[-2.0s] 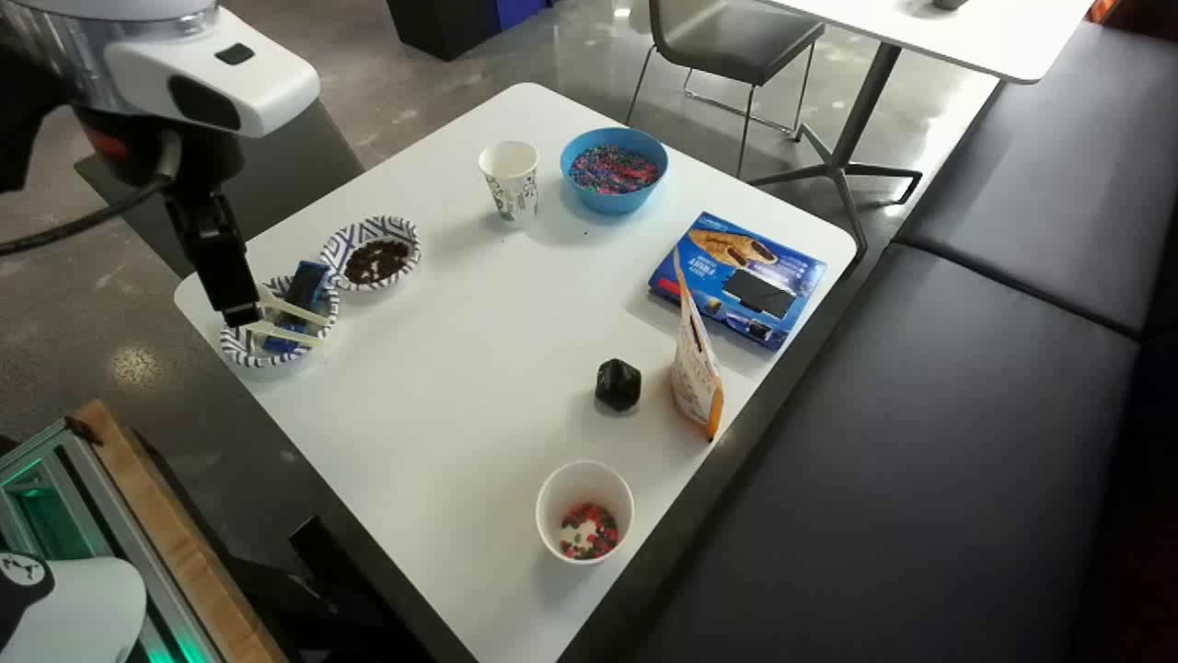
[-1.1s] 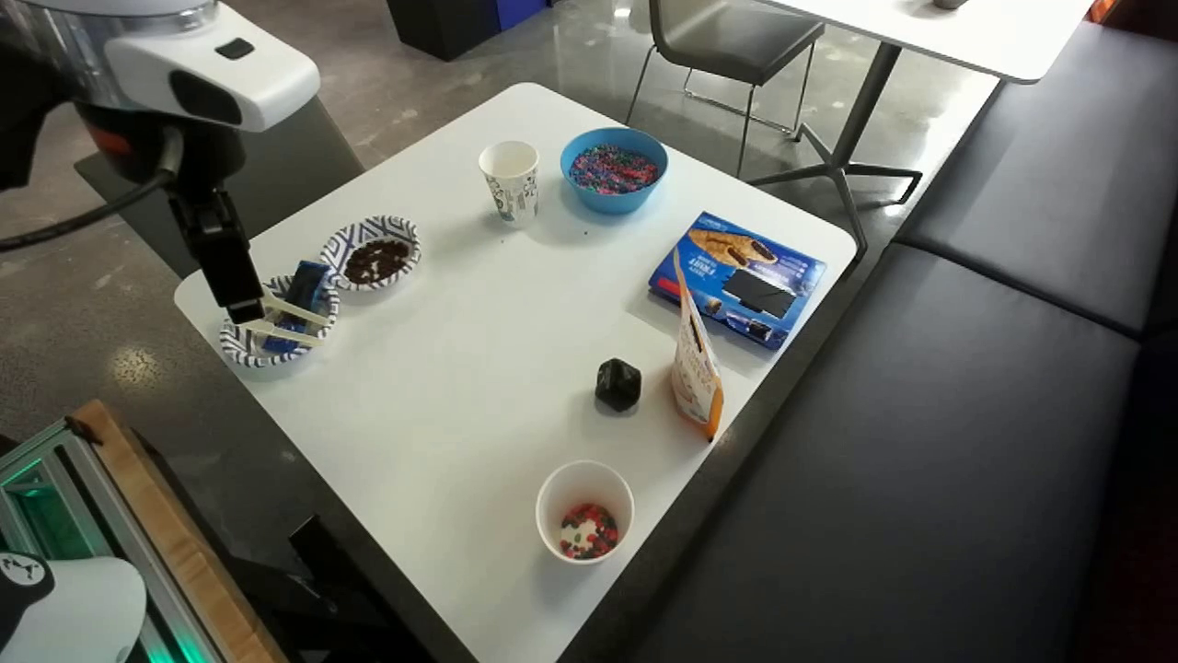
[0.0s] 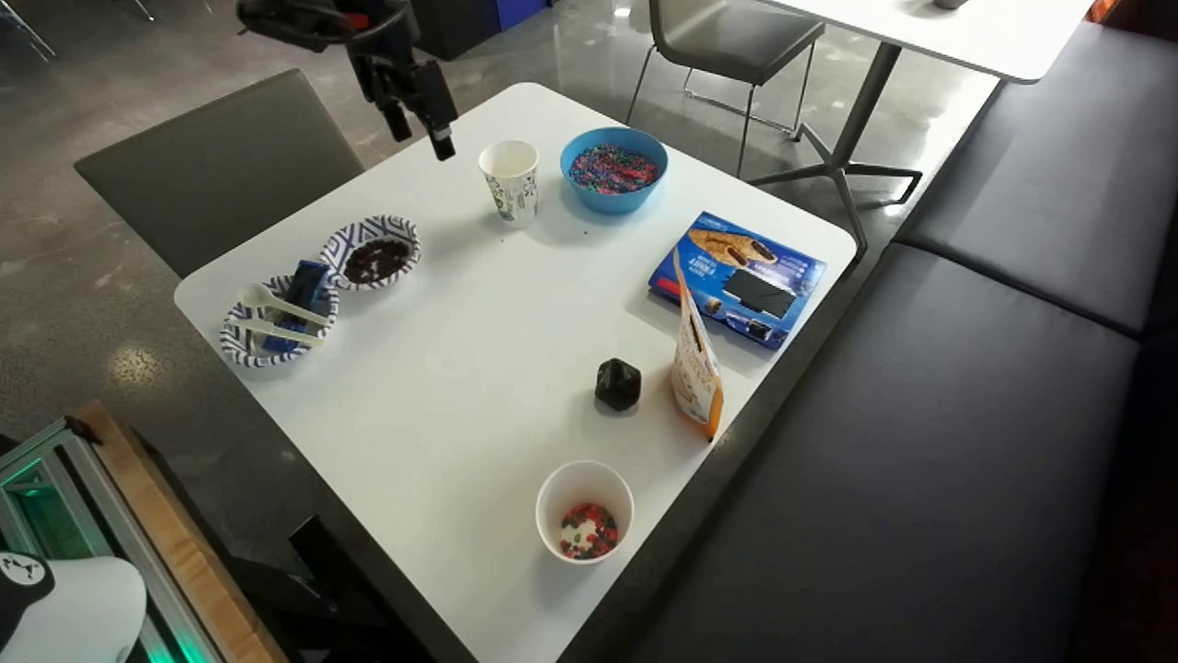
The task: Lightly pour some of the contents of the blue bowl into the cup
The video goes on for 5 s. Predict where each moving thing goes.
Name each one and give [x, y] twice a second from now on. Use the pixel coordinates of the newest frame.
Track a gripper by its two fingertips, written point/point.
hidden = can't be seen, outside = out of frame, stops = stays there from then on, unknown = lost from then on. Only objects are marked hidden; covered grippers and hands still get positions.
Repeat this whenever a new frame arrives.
blue bowl: [613, 171] [613, 171] [613, 171] [613, 171] [613, 171] [613, 171] [613, 171] [616, 171] [619, 167] [610, 160] [600, 143]
gripper: [449, 157]/[408, 141] [509, 125]/[470, 121] [547, 111]/[511, 111] [548, 107]/[511, 108] [564, 126]/[526, 128] [582, 139]/[553, 143] [591, 144]/[573, 146] [592, 151]/[585, 151] [586, 148]/[584, 149] [577, 140]/[575, 140] [565, 124]/[563, 125]

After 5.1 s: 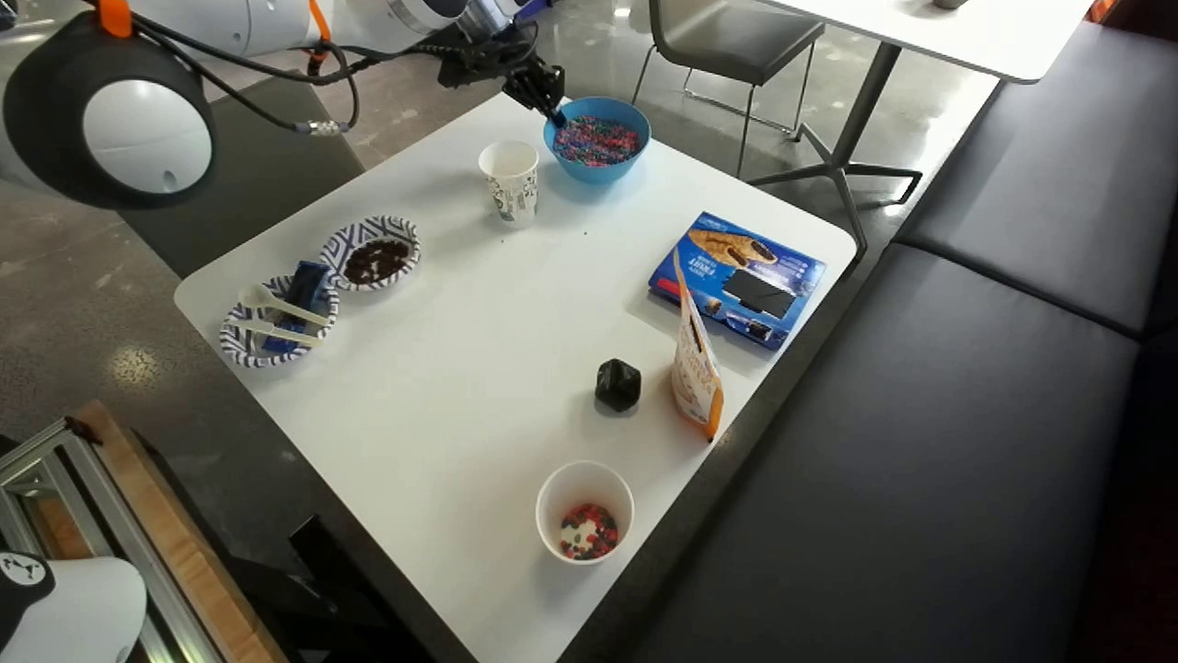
blue bowl: [598, 140] [581, 126] [548, 105] [529, 89] [519, 88] [519, 86] [520, 84] [511, 58] [497, 24] [491, 22] [489, 33]
gripper: [563, 122]/[561, 123] [547, 112]/[546, 112] [516, 92]/[515, 93] [500, 75]/[498, 76] [490, 74]/[489, 75] [490, 76]/[489, 77] [490, 76]/[489, 77] [485, 40]/[483, 41] outside/[461, 1] outside [454, 4]/[452, 5]

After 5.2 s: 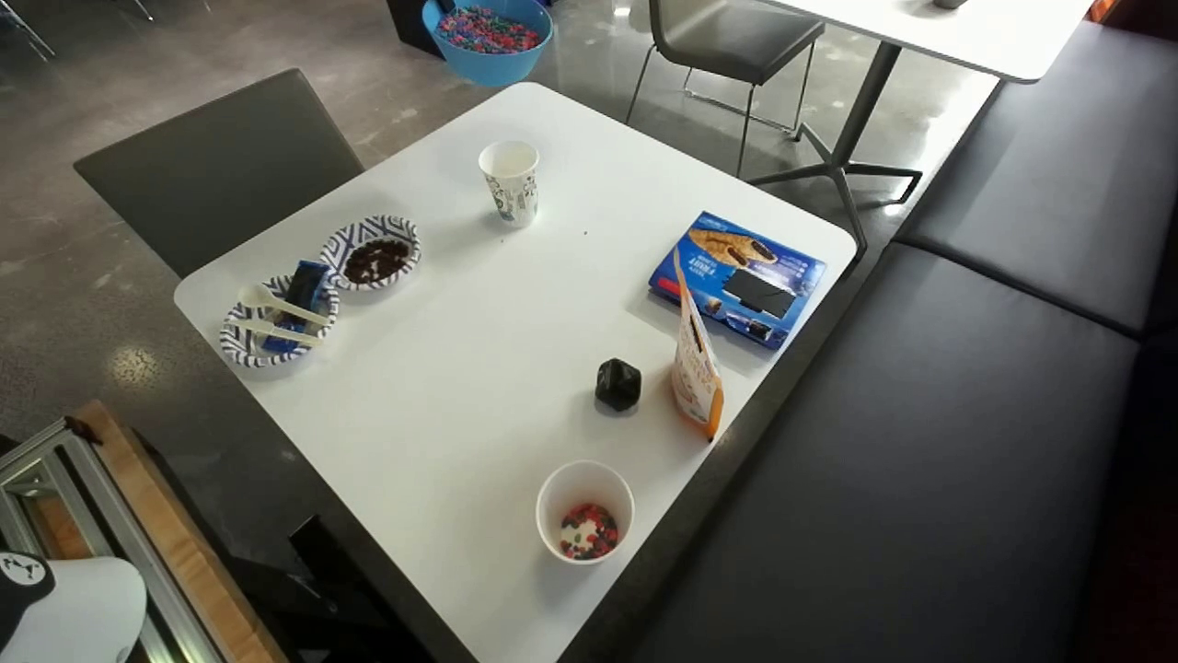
blue bowl: [488, 37] [478, 49] [474, 62] [472, 80] [464, 81] [456, 76] [448, 70] [445, 72] [447, 79] [447, 86] [447, 91]
gripper: [451, 8]/[449, 8] [439, 28]/[437, 28] [438, 29]/[435, 29] [441, 58]/[439, 58] [430, 49]/[428, 49] [428, 37]/[425, 36] [421, 31]/[419, 30] [414, 31]/[411, 30] [415, 39]/[413, 37] [416, 37]/[413, 35] [418, 48]/[415, 46]

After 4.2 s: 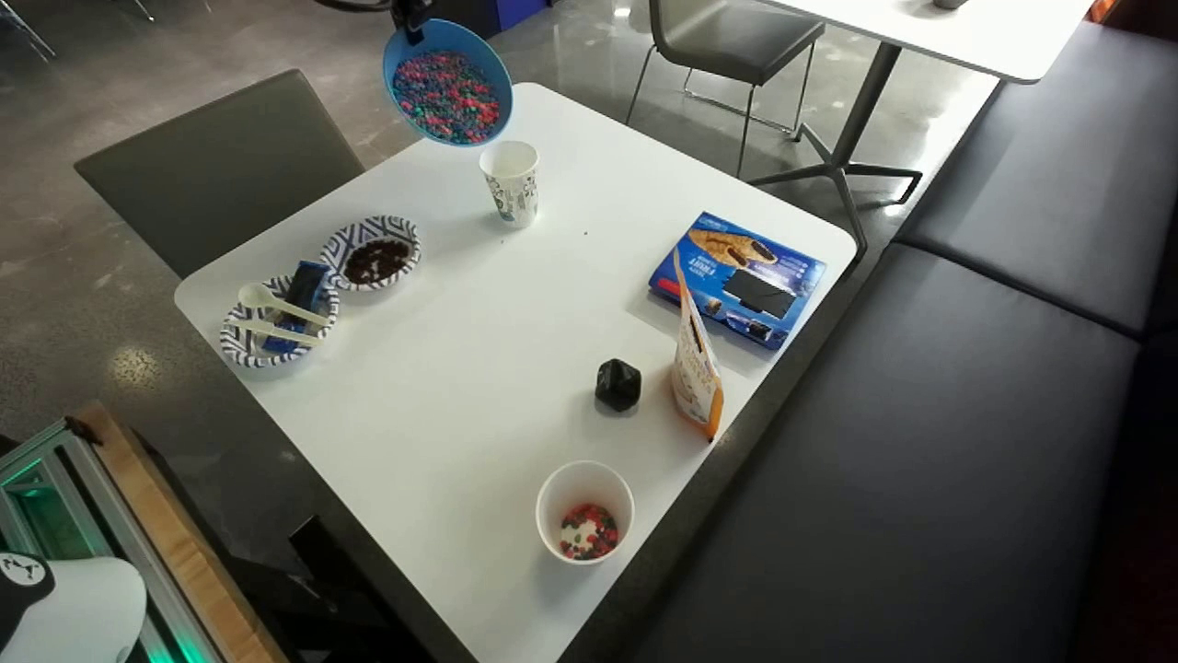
blue bowl: [447, 83] [447, 88] [447, 93] [447, 96] [448, 96] [454, 82] [459, 68] [464, 58] [464, 60] stops
gripper: [417, 41]/[415, 39] [415, 36]/[413, 34] [418, 49]/[415, 46] [418, 55]/[416, 53] [418, 53]/[415, 51] [419, 37]/[416, 35] [429, 12]/[427, 10] stops

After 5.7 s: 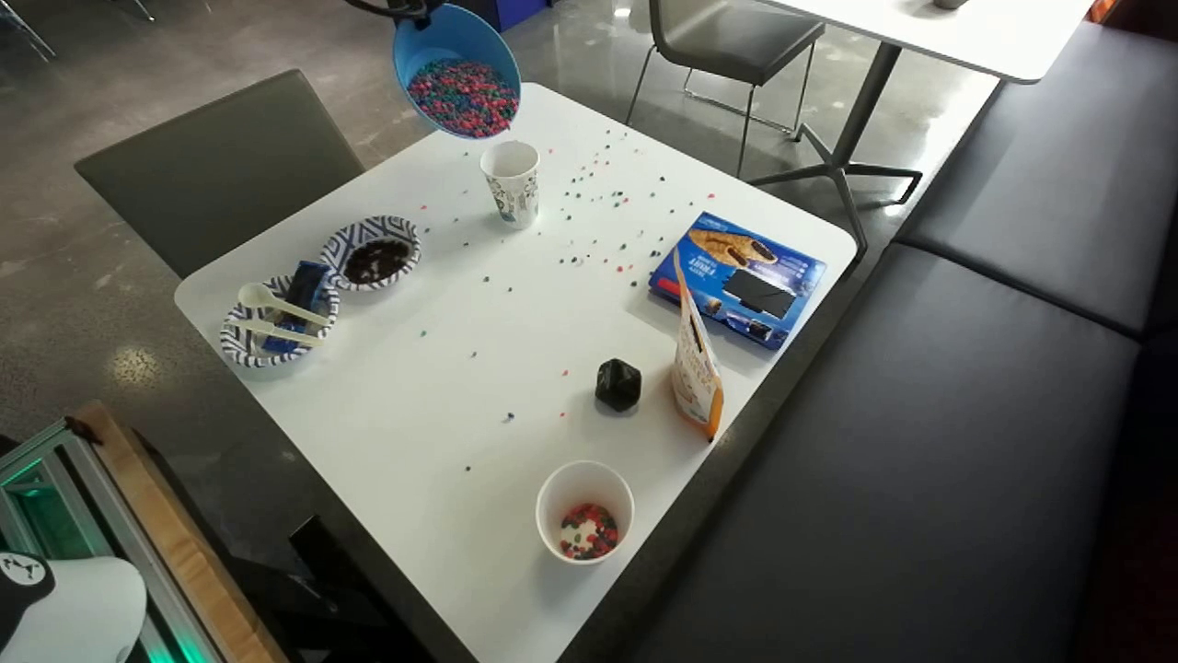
blue bowl: [456, 72] [465, 80] [473, 88] [481, 93] [487, 90] [492, 90] [494, 96] [495, 98] [501, 100] [529, 107] [539, 118]
gripper: [424, 26]/[421, 24] [426, 46]/[423, 45] [438, 63]/[435, 63] [441, 76]/[439, 77] [444, 79]/[442, 80] [455, 73]/[453, 74] [458, 84]/[456, 85] [458, 83]/[456, 83] [461, 89]/[459, 90] [494, 94]/[492, 95] [508, 105]/[506, 107]

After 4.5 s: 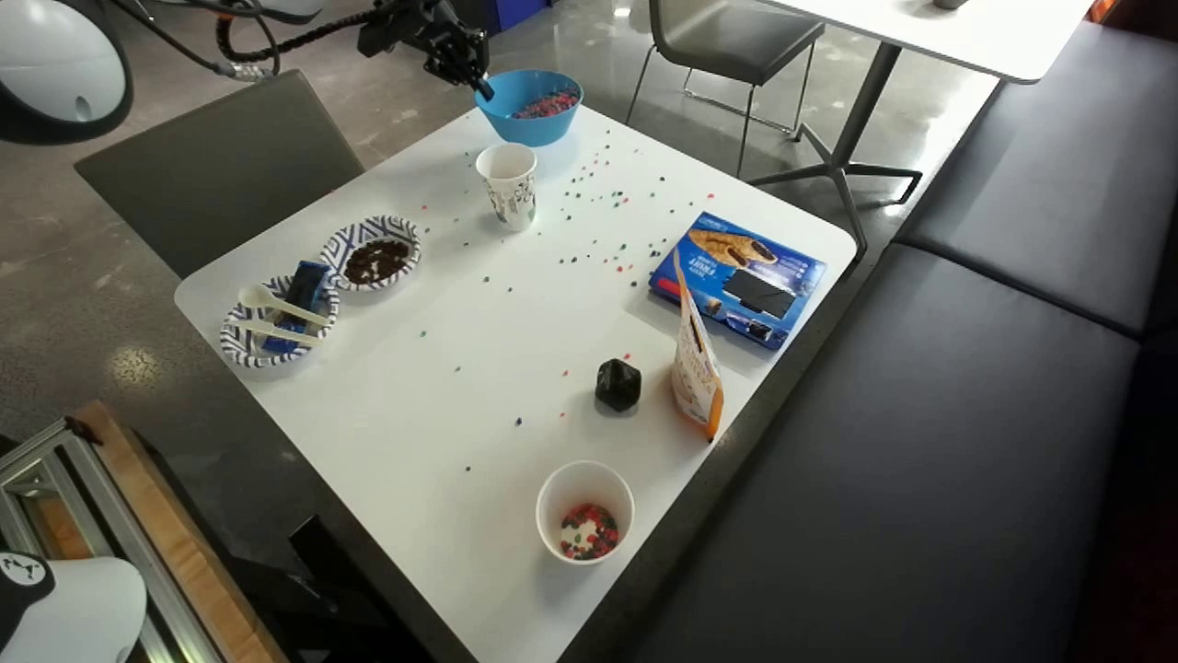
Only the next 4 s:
blue bowl: [528, 107] [539, 117] [549, 128] [555, 129] [557, 134] stops
gripper: [492, 95]/[490, 96] [507, 104]/[505, 105] [512, 116]/[510, 117] [517, 116]/[514, 117] [521, 122]/[519, 123] [523, 85]/[501, 94] [490, 19]/[454, 28] outside outside

